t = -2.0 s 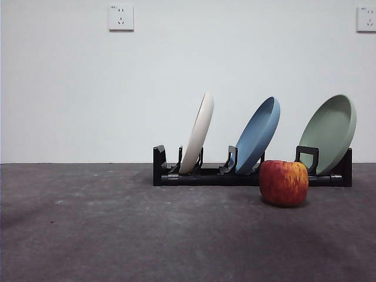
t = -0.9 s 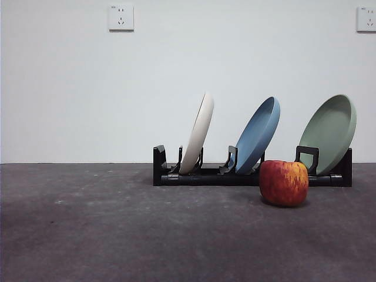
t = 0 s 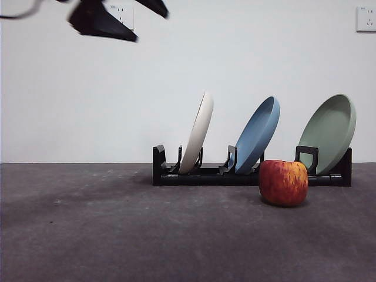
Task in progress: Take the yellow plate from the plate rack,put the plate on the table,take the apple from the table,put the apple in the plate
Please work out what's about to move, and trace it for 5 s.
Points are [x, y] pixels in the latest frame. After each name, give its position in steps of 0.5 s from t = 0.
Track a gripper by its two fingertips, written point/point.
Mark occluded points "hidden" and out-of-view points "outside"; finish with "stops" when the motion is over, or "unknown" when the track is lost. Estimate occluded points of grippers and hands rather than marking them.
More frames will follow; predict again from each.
pale yellow plate: [197, 133] [197, 133] [197, 133] [196, 128] [169, 83] [162, 112] [176, 183] [181, 205] stops
left gripper: [137, 40]/[167, 16] [191, 97]/[221, 88] [198, 119]/[215, 115] [198, 106]/[211, 107] [178, 56]/[188, 59] [180, 95]/[187, 102] [196, 183]/[199, 196] [214, 199]/[203, 229] outside outside outside
right gripper: outside outside outside outside outside outside outside outside [323, 55]/[373, 87] [276, 127]/[325, 140] [257, 175]/[307, 179]

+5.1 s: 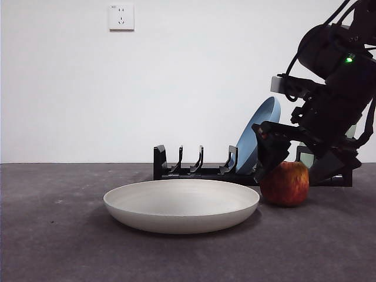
red apple: [284, 183] [285, 176] [215, 146] [202, 187] stops
right gripper: [256, 182]/[306, 184] [263, 175]/[306, 175] [192, 144]/[234, 146] [178, 190]/[222, 186] [177, 182]/[224, 180] [196, 136]/[250, 147] [233, 86]/[290, 110] outside outside outside outside

